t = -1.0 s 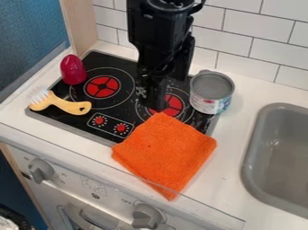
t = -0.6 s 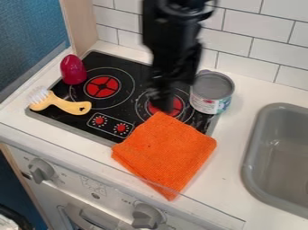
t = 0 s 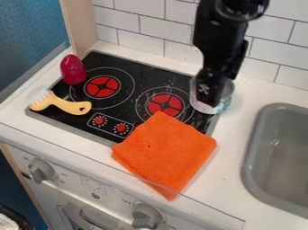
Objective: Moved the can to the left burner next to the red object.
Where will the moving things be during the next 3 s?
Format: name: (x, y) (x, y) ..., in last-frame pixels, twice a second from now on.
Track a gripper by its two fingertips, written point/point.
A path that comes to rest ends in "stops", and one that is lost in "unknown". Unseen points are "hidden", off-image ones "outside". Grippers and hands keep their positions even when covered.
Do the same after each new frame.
tin can with gray lid: (211, 93) (210, 92) (210, 92) (198, 90) (177, 85) (144, 78) (121, 70)
black robot gripper: (206, 104)/(214, 106) (225, 116)/(233, 118) (233, 120)/(242, 122) (216, 114)/(224, 116) (191, 105)/(198, 107) (156, 93)/(163, 95) (133, 77)/(140, 78)

